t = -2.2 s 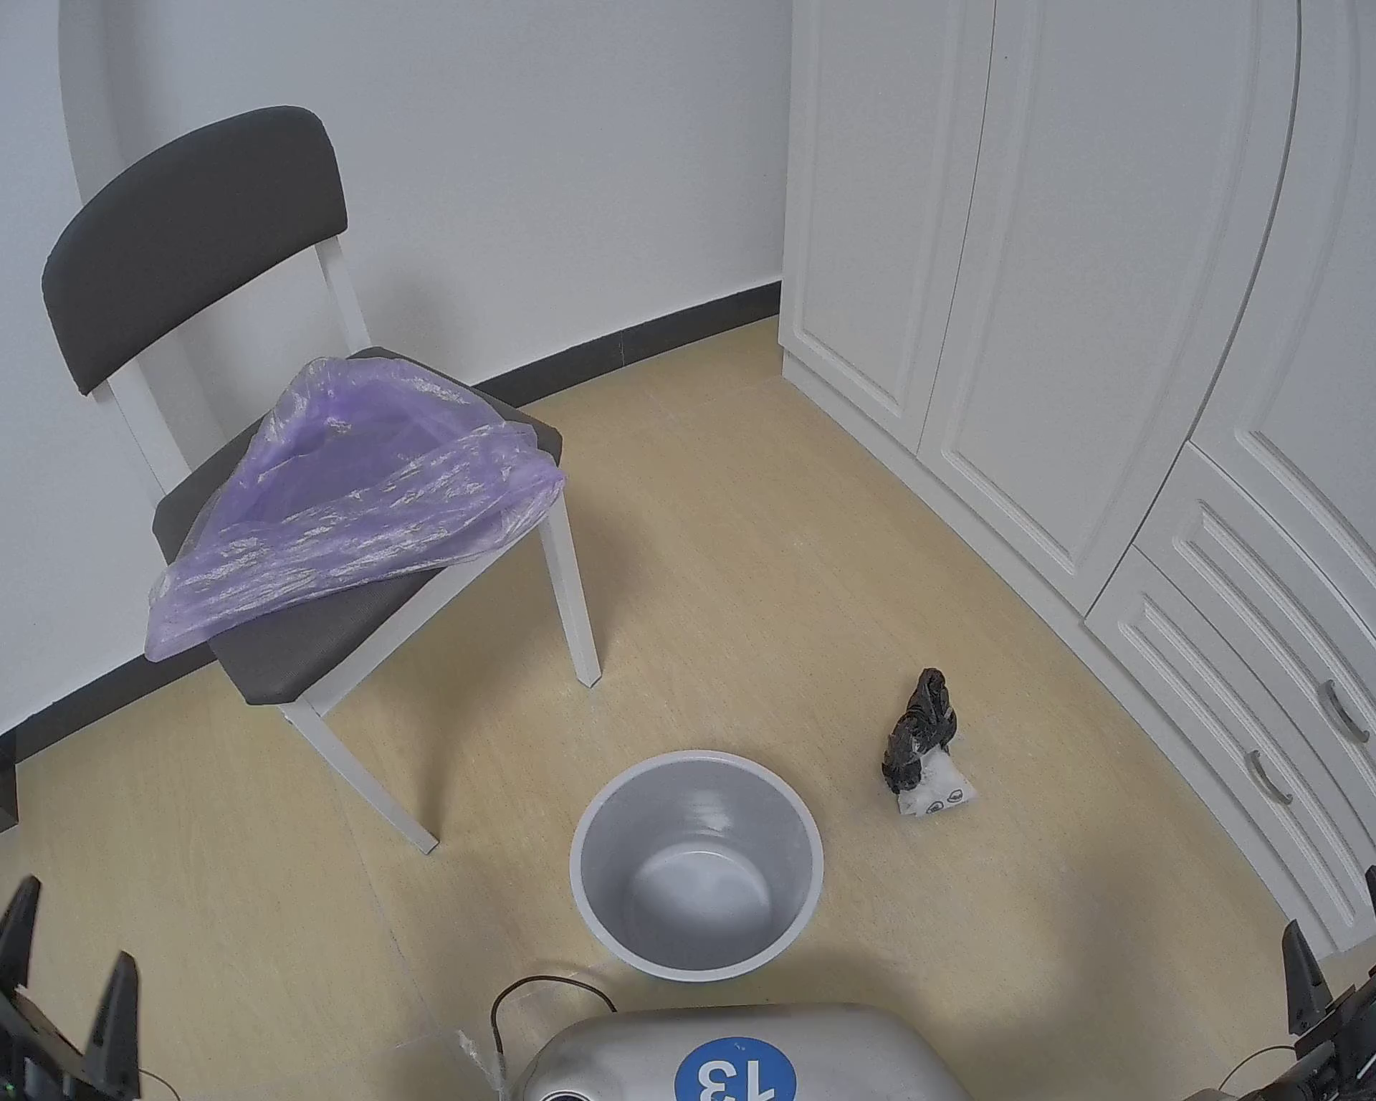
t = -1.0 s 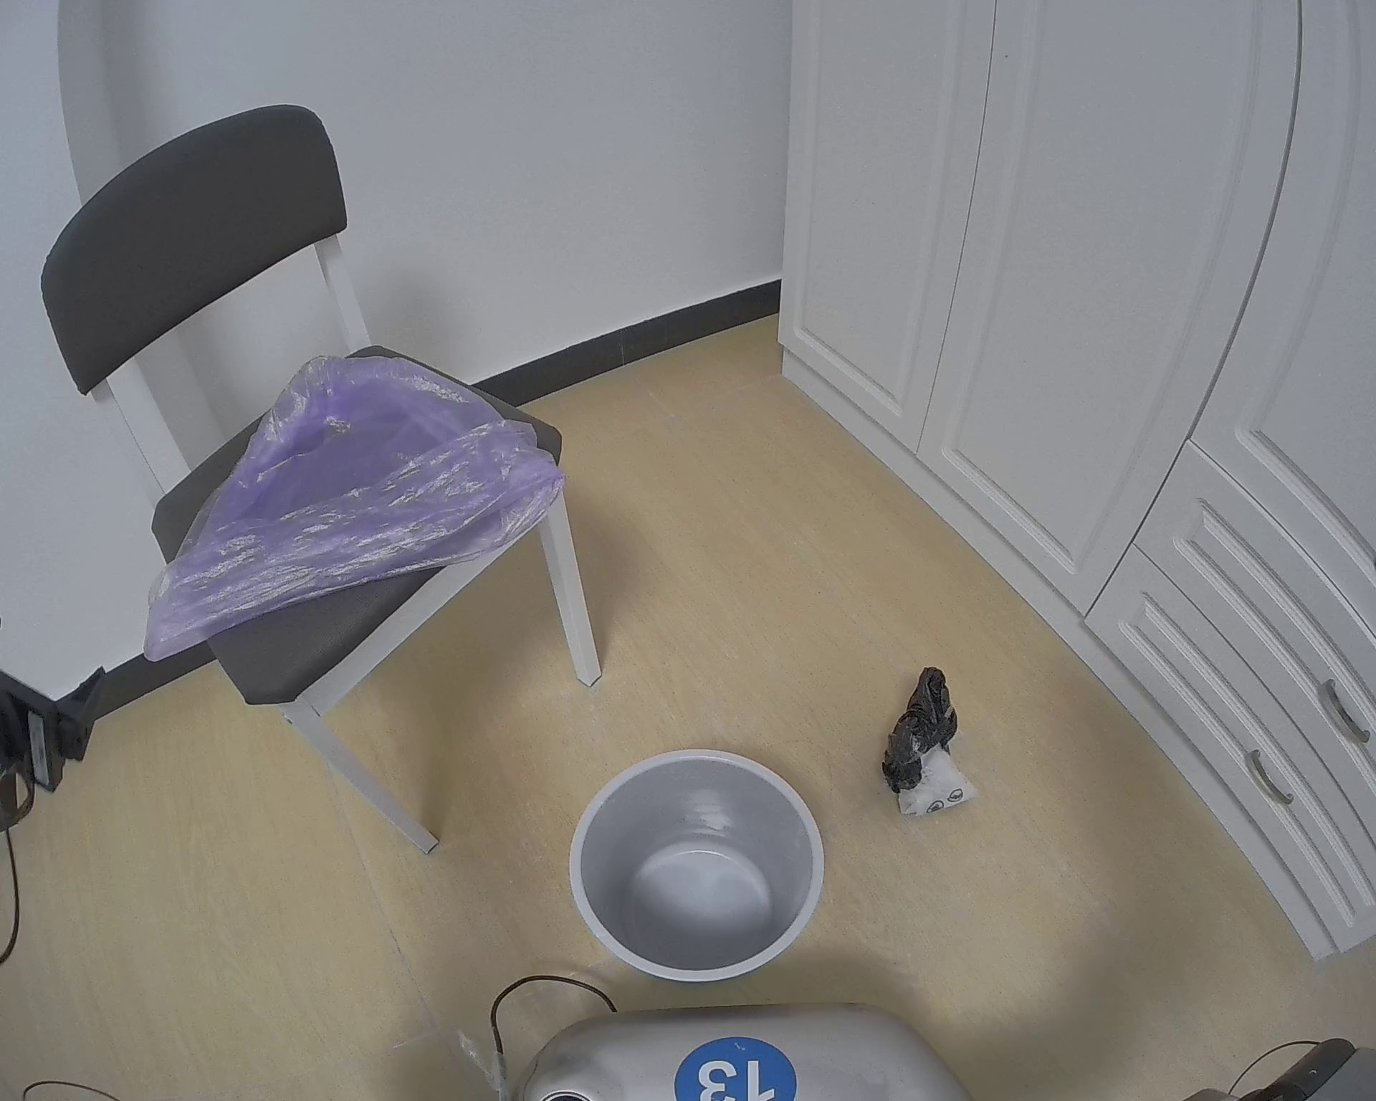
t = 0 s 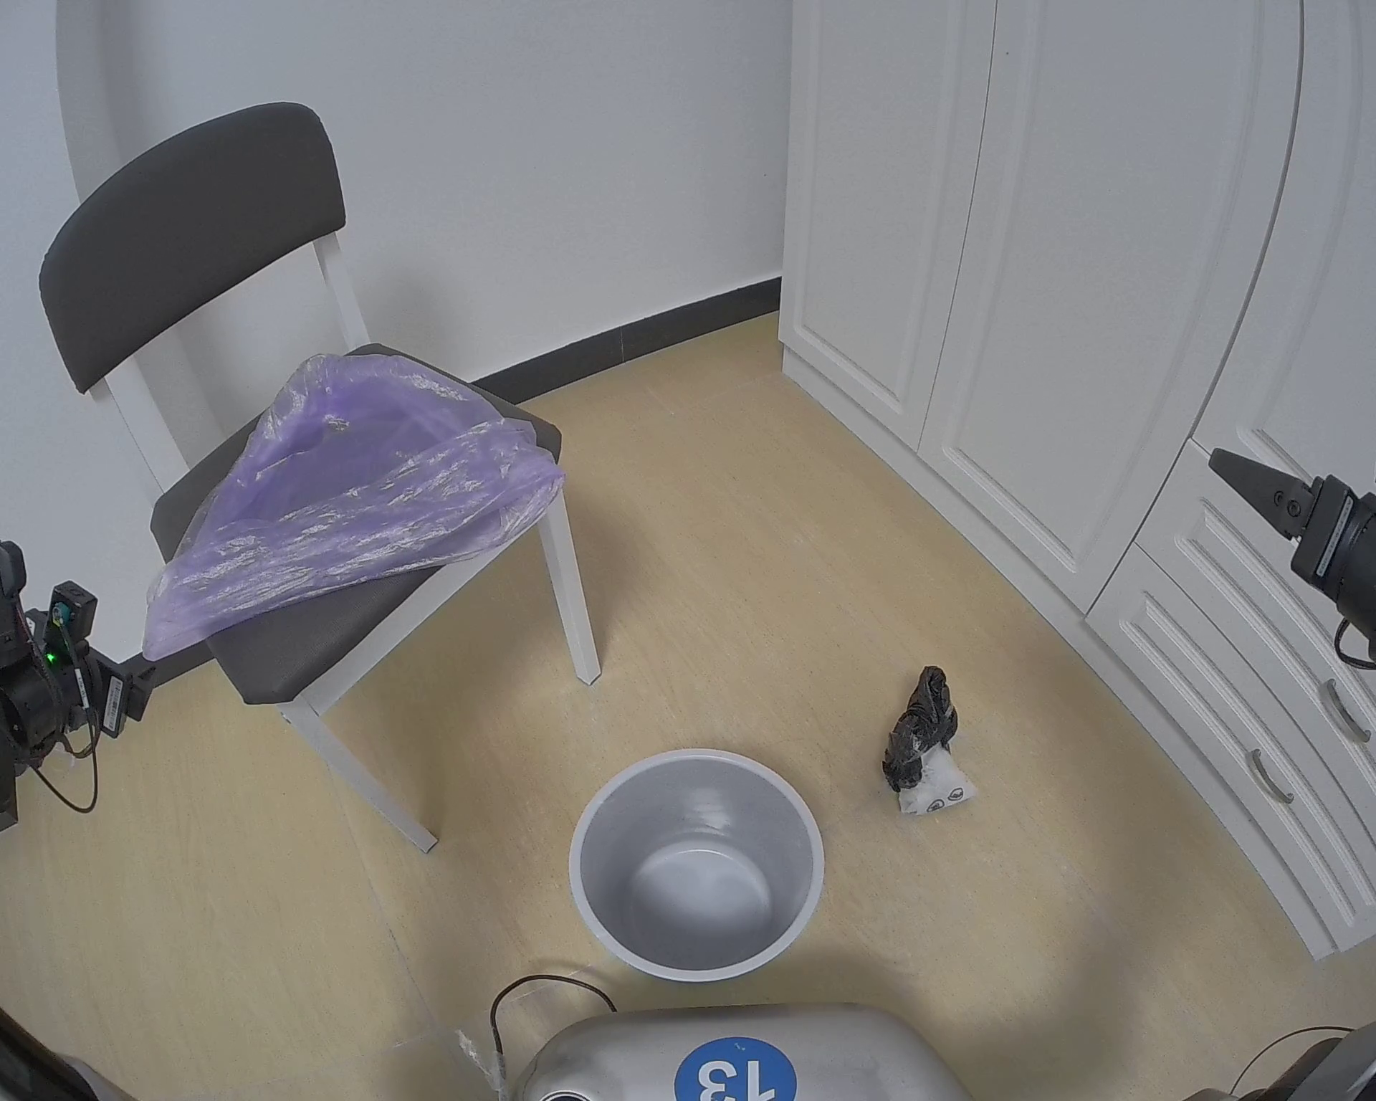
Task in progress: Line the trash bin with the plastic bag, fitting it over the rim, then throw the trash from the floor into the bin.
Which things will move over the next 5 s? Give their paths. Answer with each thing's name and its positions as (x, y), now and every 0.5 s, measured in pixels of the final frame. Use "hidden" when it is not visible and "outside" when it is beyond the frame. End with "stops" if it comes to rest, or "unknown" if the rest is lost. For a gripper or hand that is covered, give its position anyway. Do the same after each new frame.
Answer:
purple plastic bag: (355, 495) (355, 495) (355, 495) (355, 495) (354, 495) (353, 495) (376, 490) (385, 535) (395, 579) (394, 621) (350, 648)
robot's left gripper: (102, 655) (128, 644) (134, 618) (139, 607) (146, 606) (156, 608) (184, 585) (236, 506) (233, 414) (225, 382) (181, 402)
robot's right gripper: (1272, 497) (1262, 503) (1257, 498) (1250, 502) (1249, 504) (1251, 502) (1249, 502) (1172, 509) (1052, 641) (911, 791) (738, 960)

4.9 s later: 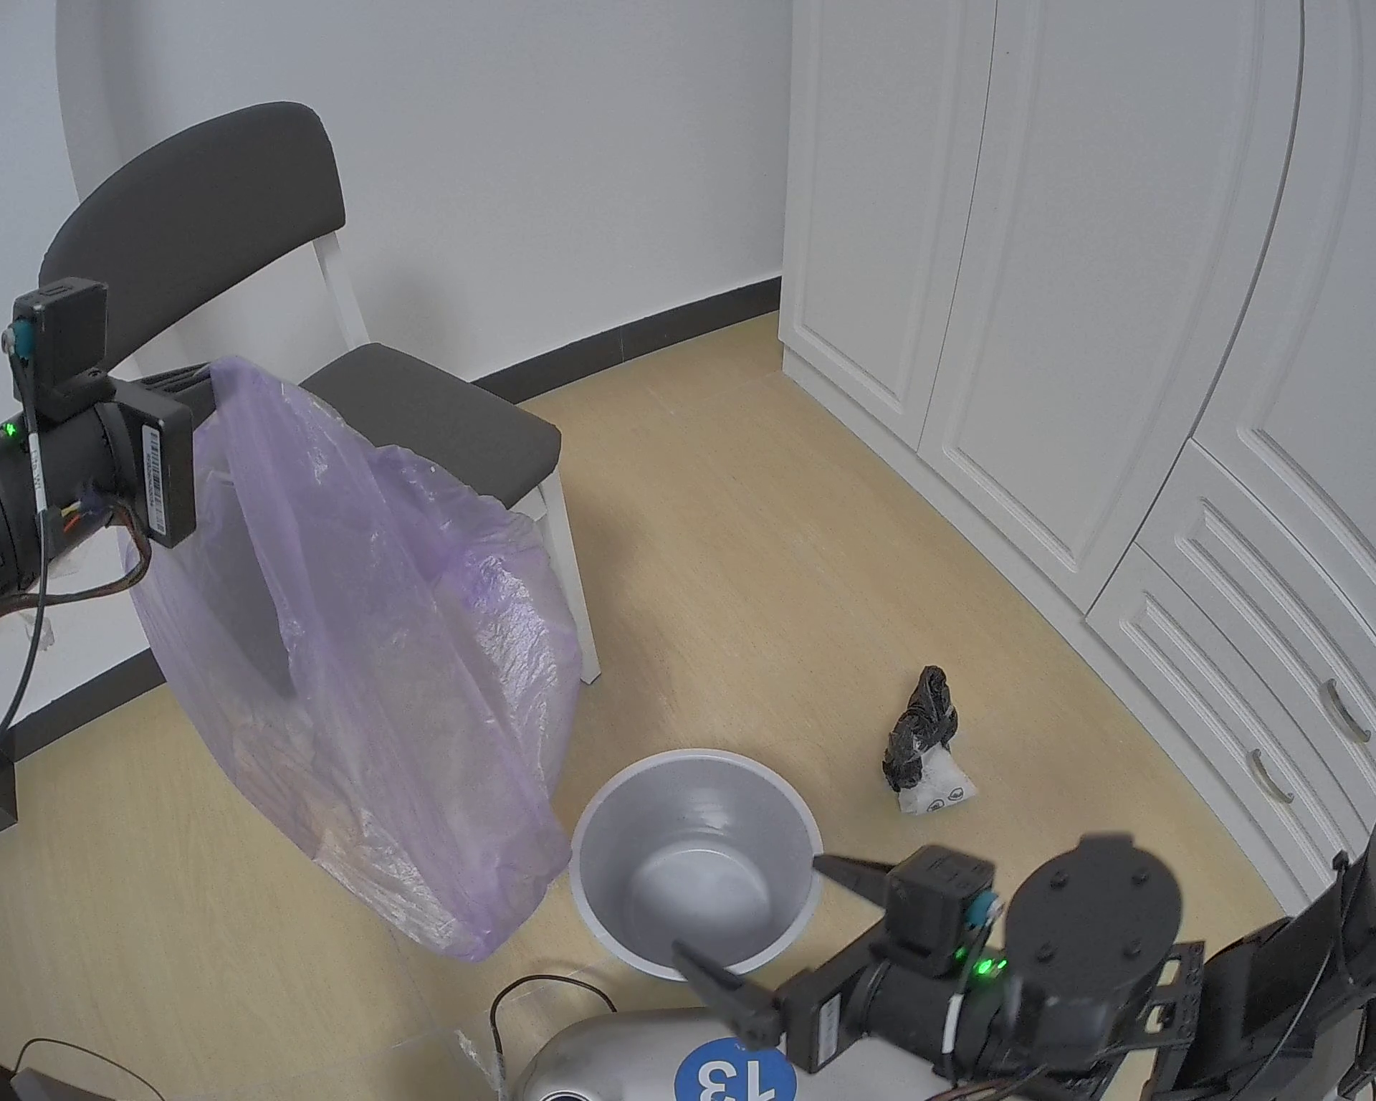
purple plastic bag: (361, 645) (307, 660) (286, 660) (300, 645) (309, 641) (299, 641) (286, 640) (287, 634) (292, 633) (299, 635) (304, 636)
robot's left gripper: (193, 398) (166, 390) (161, 386) (143, 381) (127, 384) (122, 388) (118, 390) (104, 392) (100, 392) (98, 408) (91, 398)
robot's right gripper: (775, 935) (613, 960) (441, 957) (388, 987) (413, 1023) (400, 981) (458, 940) (446, 968) (495, 881) (537, 882) (611, 874)

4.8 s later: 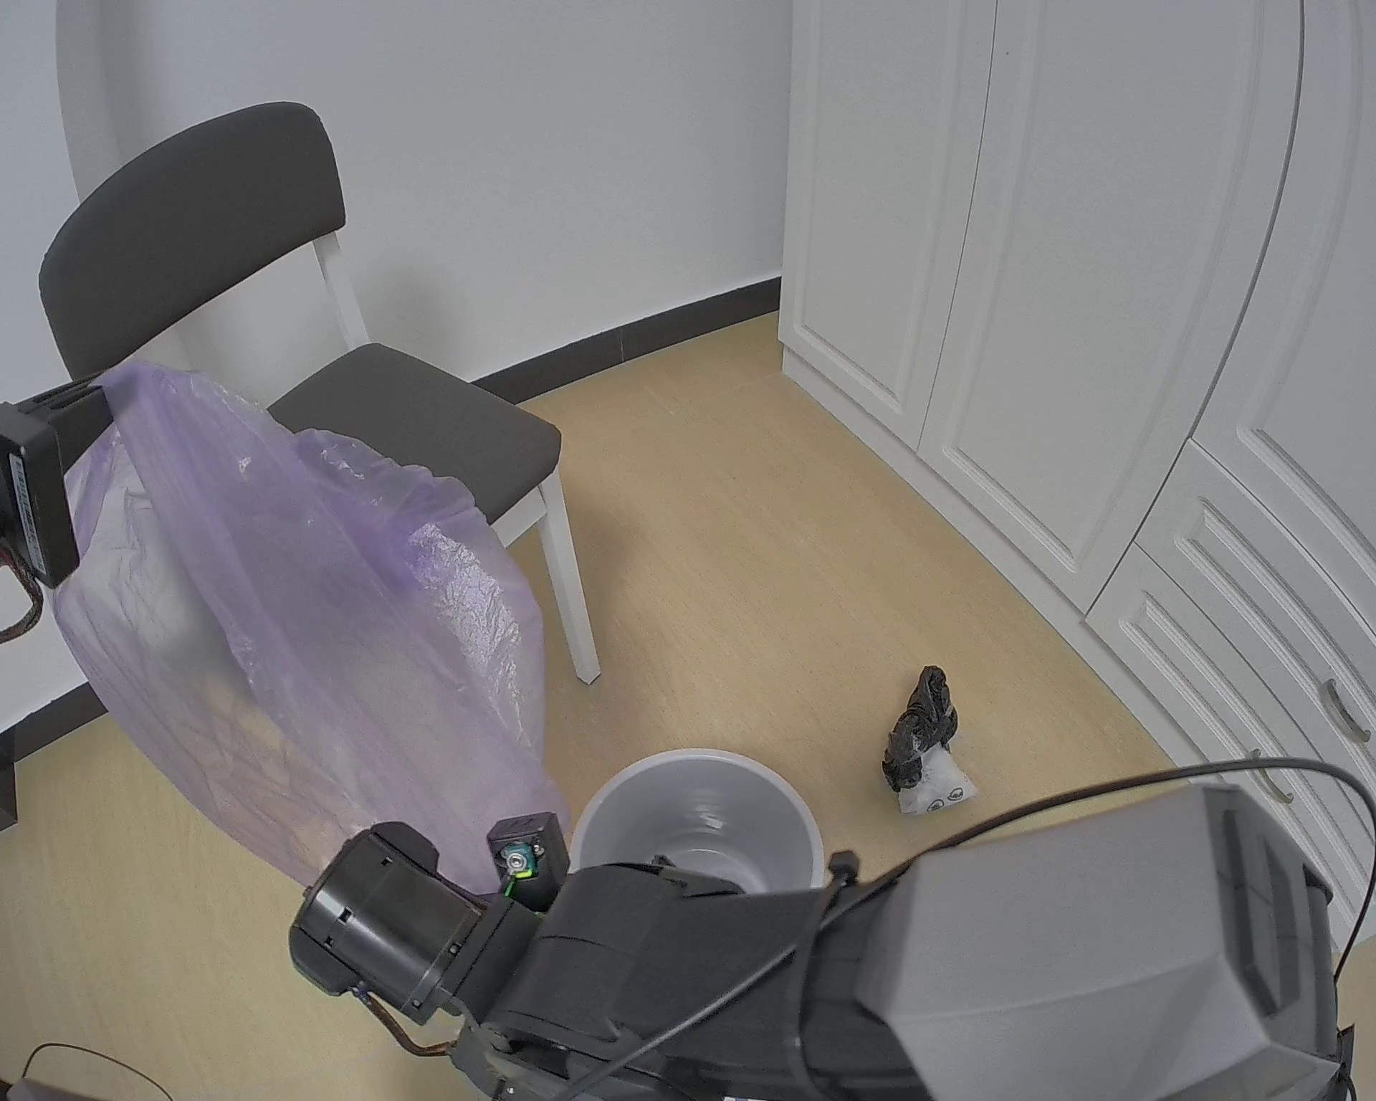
purple plastic bag: (303, 636) (305, 634) (307, 632) (396, 685) (560, 792) (679, 870) (681, 875) (680, 888) (700, 887) (727, 862) (732, 854)
robot's left gripper: (94, 404) (87, 394) (84, 392) (107, 499) (221, 770) (322, 820) (503, 813) (555, 819) (596, 779) (617, 797) (594, 777)
robot's right gripper: (588, 883) (610, 838) (620, 832) (734, 800) (1012, 825) (1037, 712) (818, 689) (779, 760) (812, 742) (826, 742) (849, 758)

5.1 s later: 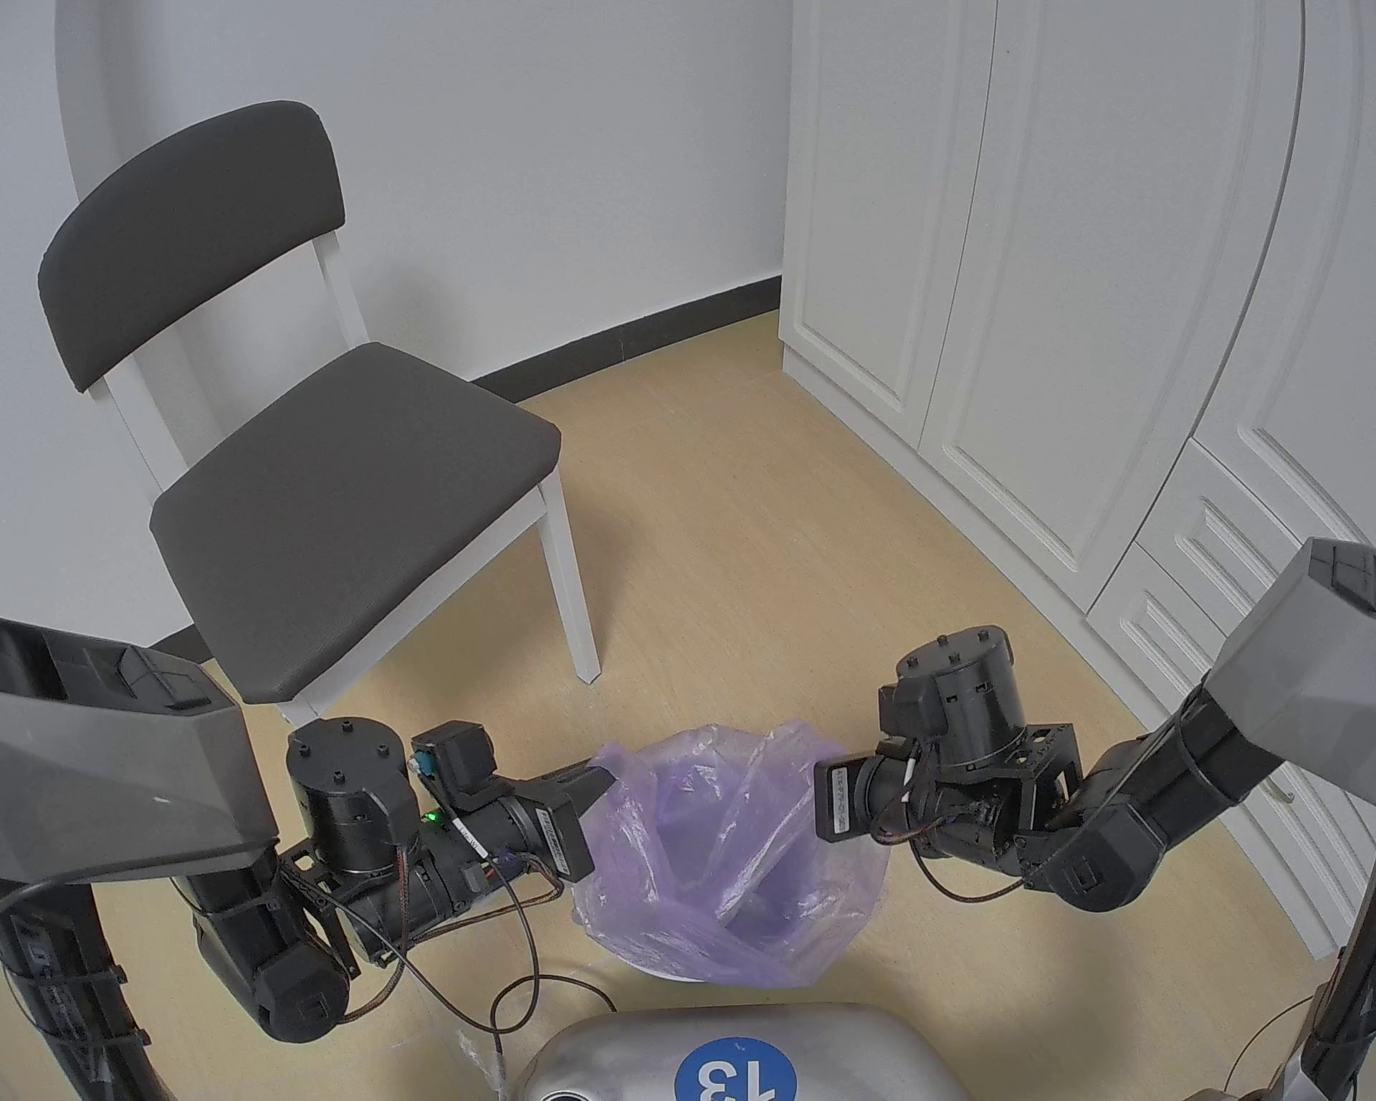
purple plastic bag: (729, 856) (718, 871) (731, 843) (697, 817) (742, 834) (735, 844) (727, 854) (723, 862) (720, 869) (714, 876) (705, 884)
robot's left gripper: (590, 776) (580, 766) (548, 732) (495, 681) (569, 729) (632, 730) (580, 731) (535, 808) (551, 778) (578, 756) (505, 798)
robot's right gripper: (850, 779) (844, 798) (876, 744) (873, 743) (894, 747) (894, 770) (860, 797) (915, 759) (886, 820) (888, 806) (895, 810)

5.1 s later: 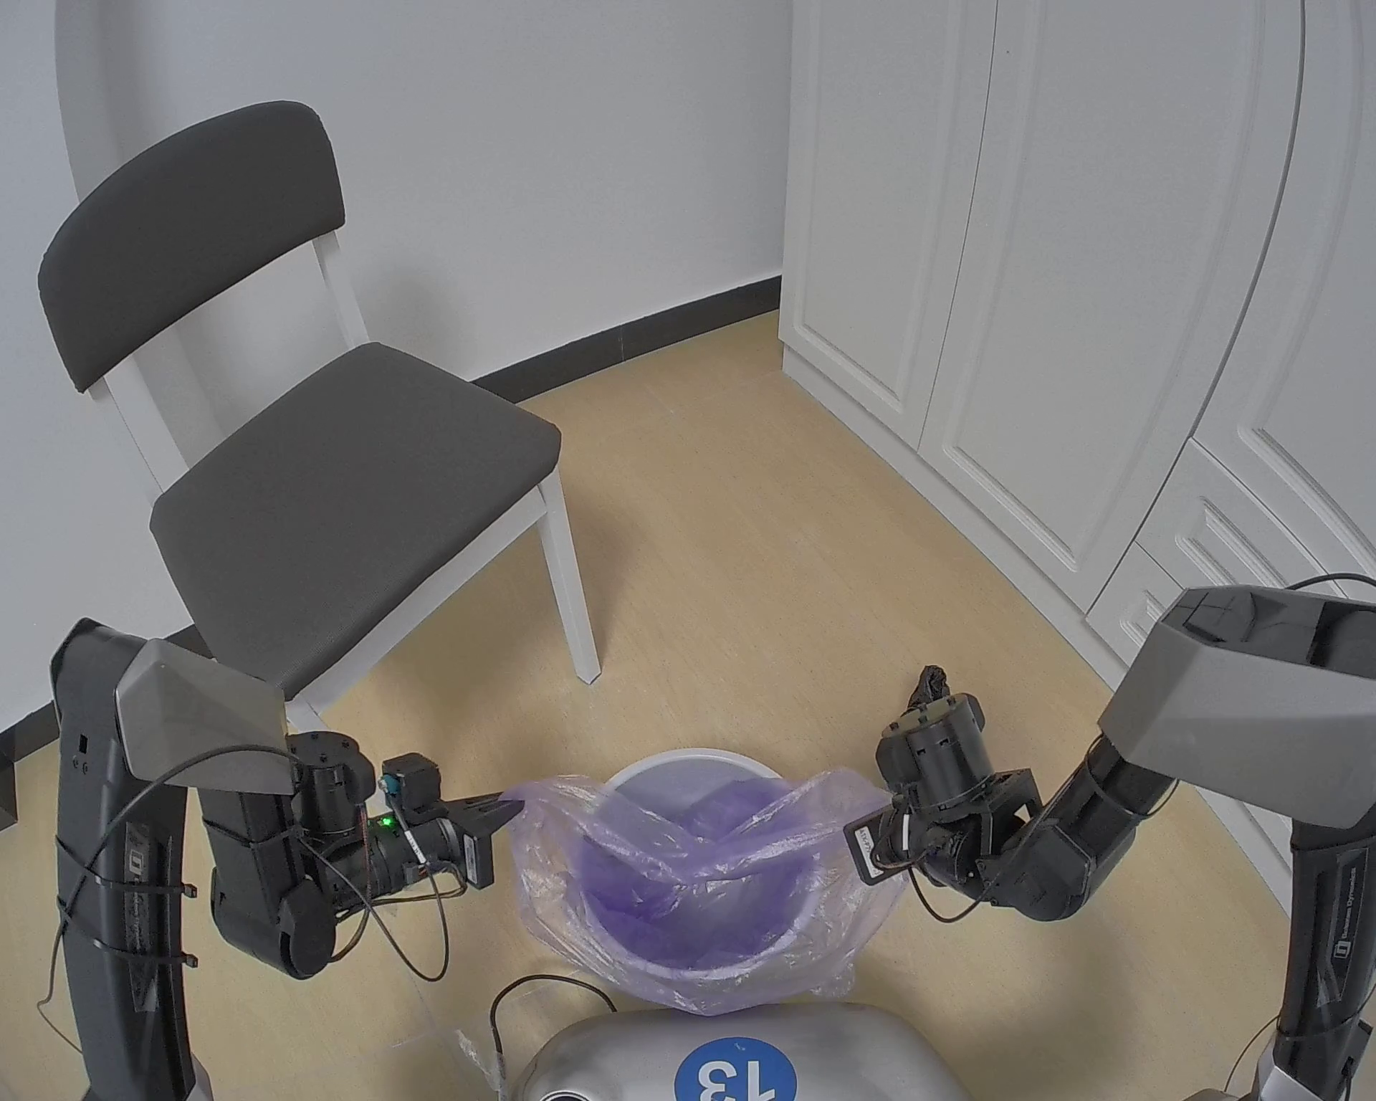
purple plastic bag: (703, 886) (705, 887) (708, 888) (709, 892) (709, 901) (709, 901) (716, 901) (716, 899) (718, 886) (725, 864) (720, 855)
robot's left gripper: (499, 812) (519, 840) (509, 812) (530, 804) (538, 814) (534, 813) (532, 809) (530, 801) (526, 793) (523, 783) (525, 782)
robot's right gripper: (897, 817) (902, 834) (902, 825) (933, 795) (781, 764) (724, 851) (707, 863) (699, 877) (737, 798) (745, 703) (711, 705)

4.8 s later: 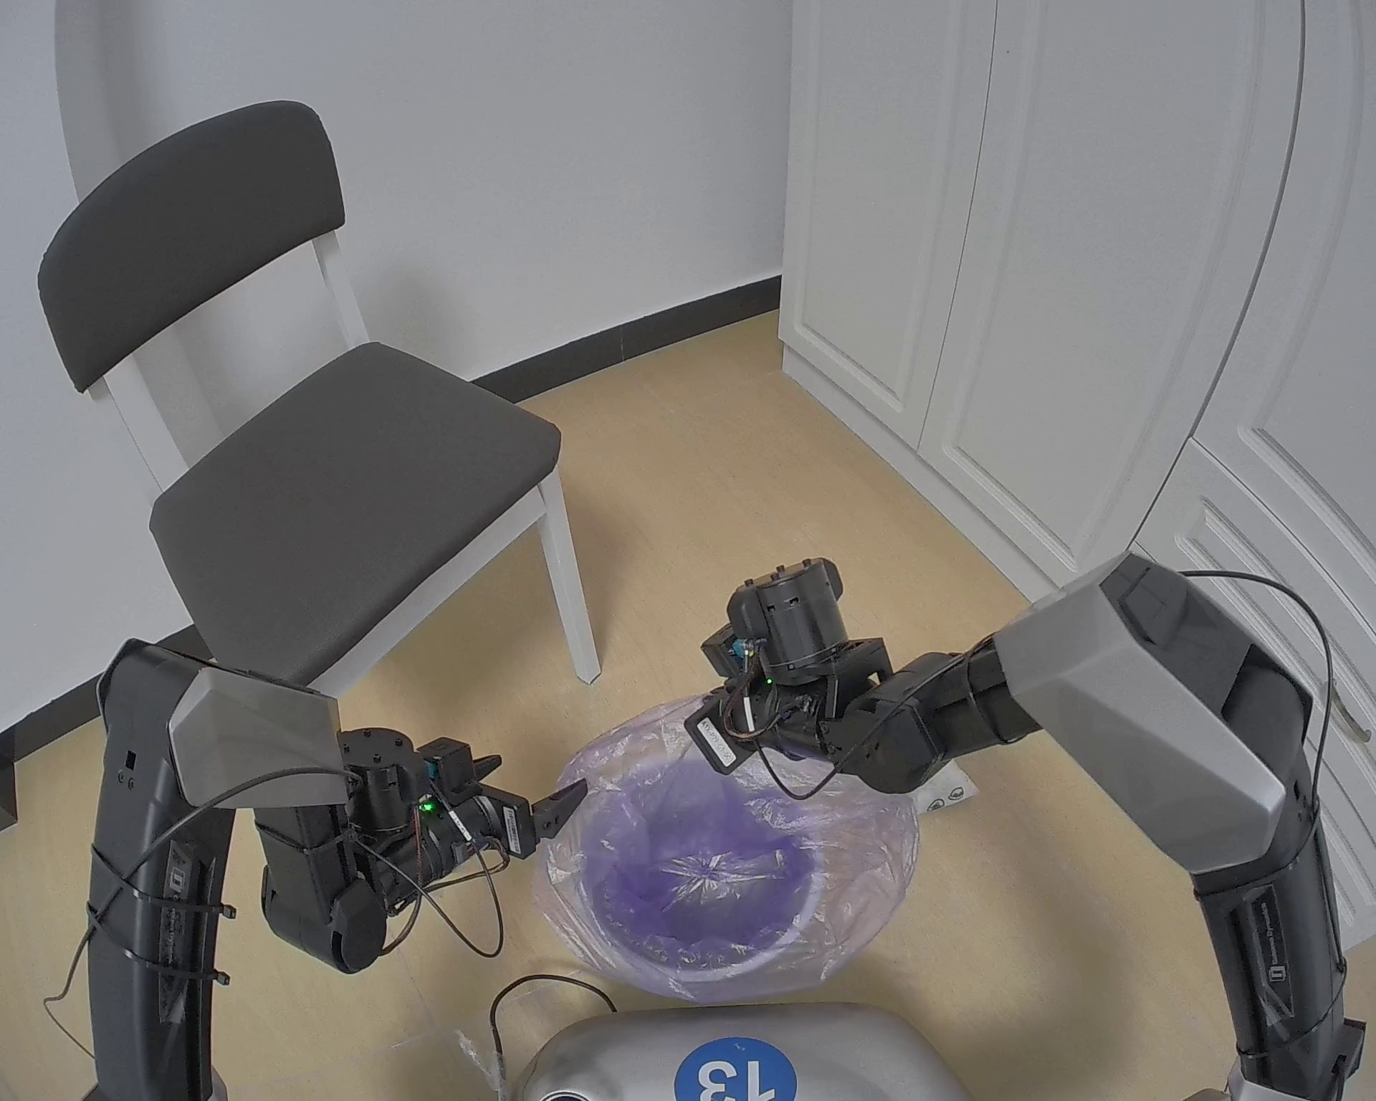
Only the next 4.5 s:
purple plastic bag: (722, 854) (717, 857) (712, 860) (707, 861) (706, 853) (705, 857) (702, 872) stops
robot's left gripper: (524, 781) (527, 776) (533, 780) (514, 772) (498, 760) (495, 770) (490, 797) (476, 787) (473, 772) (464, 822)
robot's right gripper: (722, 700) (707, 697) (789, 735) (818, 743) (807, 715) (812, 729) (824, 736) (831, 727) (861, 722) (895, 807)

